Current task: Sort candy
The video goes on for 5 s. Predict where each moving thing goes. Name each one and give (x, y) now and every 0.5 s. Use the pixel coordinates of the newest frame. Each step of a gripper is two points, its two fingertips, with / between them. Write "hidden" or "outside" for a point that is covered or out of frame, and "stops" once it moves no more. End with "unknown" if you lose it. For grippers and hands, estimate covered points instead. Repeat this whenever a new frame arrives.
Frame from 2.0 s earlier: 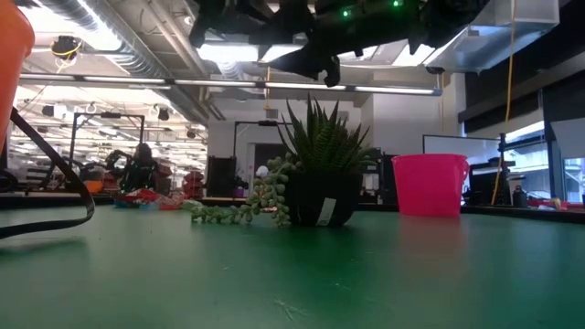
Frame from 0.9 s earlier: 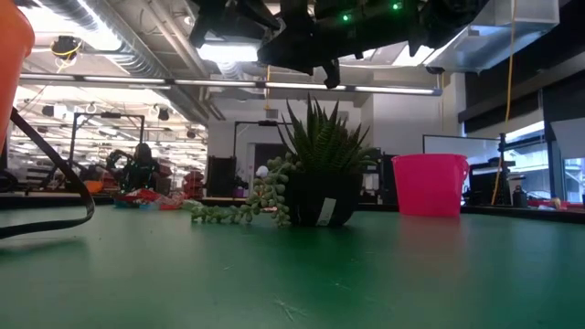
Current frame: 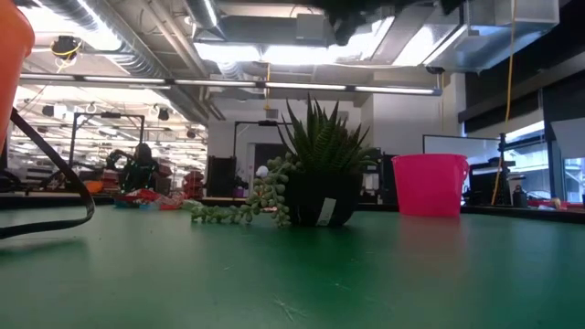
red candy in clear wrapper: (169, 203) (169, 203) (169, 203) (169, 203) (169, 203) (169, 203) (169, 203) (167, 203) (169, 200) (180, 180) (197, 147)
robot's left gripper: outside outside outside (228, 5)/outside outside (203, 77)/(215, 69) (169, 147)/(183, 148) (171, 178)/(182, 182) (152, 204)/(167, 207) (157, 205)/(159, 205) (191, 143)/(191, 143)
robot's right gripper: outside outside outside outside outside (383, 8)/(387, 20) (322, 63)/(326, 69) (311, 85)/(317, 92) (316, 85)/(321, 92) (315, 84)/(320, 91) (306, 68)/(311, 77)

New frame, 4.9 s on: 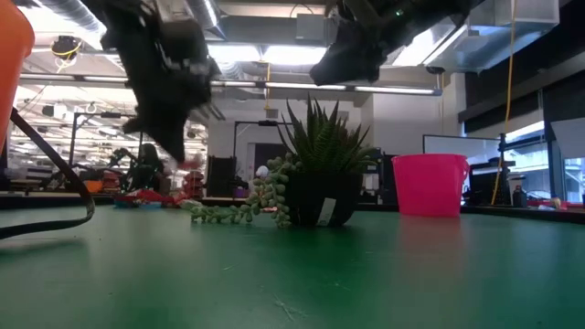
red candy in clear wrapper: (188, 164) (231, 81) (249, 38) (253, 36) (258, 42) (263, 37) (261, 36) (259, 37) (332, 63) (409, 101) hidden
robot's left gripper: (182, 161)/(182, 161) (222, 83)/(222, 83) (239, 38)/(239, 38) (235, 26)/(235, 26) (243, 45)/(243, 45) (255, 33)/(255, 33) (255, 34)/(255, 34) (250, 38)/(249, 20) (219, 63)/(225, 53) (214, 87)/(221, 79) (221, 100)/(229, 89)
robot's right gripper: (311, 77)/(316, 85) (288, 28)/(290, 40) (266, 24)/(265, 40) (264, 28)/(265, 43) (265, 12)/(263, 30) (269, 25)/(266, 43) (268, 29)/(267, 31) (269, 33)/(269, 34) (333, 54)/(333, 55) (416, 90)/(417, 90) (436, 112)/(441, 113)

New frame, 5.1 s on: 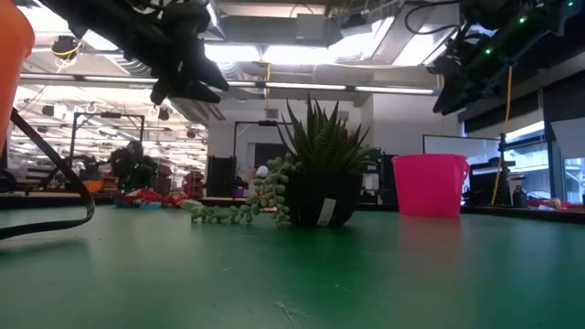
red candy packet: (142, 196) (142, 196) (142, 196) (143, 196) (144, 195) (146, 196) (147, 199) (147, 199) (146, 199) (156, 149) (174, 60)
small blue wrapped candy: (150, 205) (150, 205) (150, 205) (151, 205) (152, 205) (160, 205) stops
robot's left gripper: (221, 100)/(228, 90) (198, 129)/(208, 122) (148, 163)/(161, 162) (123, 185)/(137, 188) (121, 203)/(133, 205) (128, 203)/(128, 203) (153, 169)/(153, 169) (149, 183)/(158, 185) (141, 202)/(146, 203) (163, 156)/(163, 156) (153, 41)/(153, 41)
robot's right gripper: (434, 111)/(442, 113) (408, 80)/(415, 89) (405, 75)/(412, 86) (405, 74)/(411, 85) (405, 73)/(410, 84) (406, 75)/(411, 87) (405, 74)/(411, 86) (404, 84)/(409, 96) (401, 79)/(406, 91) (400, 75)/(404, 88) (397, 63)/(400, 78)

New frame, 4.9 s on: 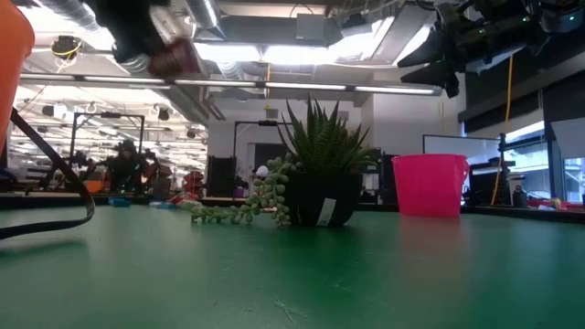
blue and white candy bar: (120, 202) (120, 202) (120, 202) (120, 202) (120, 202) (120, 202) (120, 202) (120, 202) (120, 202) (120, 202) (162, 173)
robot's left gripper: (167, 61)/(167, 61) outside outside outside (131, 52)/(134, 49) (149, 113)/(158, 115) (116, 174)/(122, 181) (114, 194)/(119, 202) (118, 200)/(123, 206) (123, 202)/(123, 202) (162, 143)/(162, 143)
robot's right gripper: (398, 65)/(401, 79) (390, 37)/(391, 53) (387, 18)/(387, 35) (387, 10)/(386, 29) (387, 13)/(386, 30) (387, 15)/(386, 32) (387, 20)/(386, 37) stops

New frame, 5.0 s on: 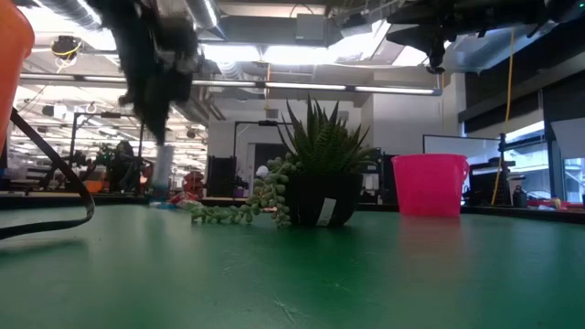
blue and white candy bar: (162, 173) (186, 207) (186, 207) (186, 207) (186, 207) (186, 207) (186, 207) (186, 207) (187, 197) (223, 100) (266, 29)
robot's left gripper: (162, 143)/(162, 143) (212, 60)/(212, 60) (202, 136)/(206, 136) (189, 194)/(194, 201) (188, 198)/(191, 204) (193, 200)/(195, 204) (192, 199)/(196, 205) (184, 215)/(188, 223) (186, 204)/(186, 204) (223, 86)/(223, 86) (258, 2)/(258, 2)
robot's right gripper: (387, 20)/(386, 37) (358, 11)/(356, 30) (342, 4)/(339, 23) (344, 24)/(342, 42) (344, 25)/(342, 43) (344, 25)/(342, 43) (345, 25)/(342, 42) (344, 25)/(342, 43) (344, 25)/(342, 43) (336, 9)/(331, 27) (291, 16)/(286, 31)

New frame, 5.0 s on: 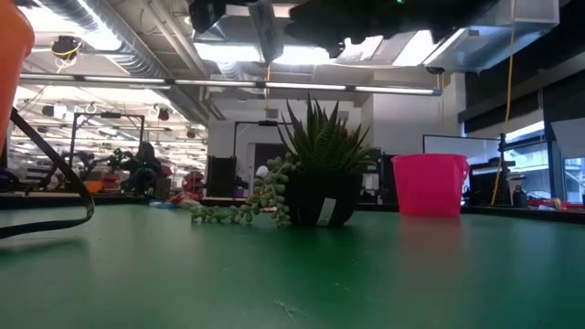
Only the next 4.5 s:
blue and white candy bar: (266, 29) (269, 30) (271, 32) (272, 32) (296, 27) (364, 18) hidden hidden hidden hidden
robot's left gripper: (258, 2)/(258, 2) (258, 1)/(258, 1) (258, 1)/(258, 1) (258, 6)/outside outside (230, 30)/(235, 20) (226, 59)/(232, 44) (226, 59)/(231, 43) (225, 52)/(228, 33) (223, 57)/(228, 39)
robot's right gripper: (291, 16)/(286, 31) (259, 19)/(253, 42) (260, 35)/(257, 41) (260, 34)/(259, 39) (284, 11)/(282, 15) outside (507, 6)/(499, 14) outside outside outside

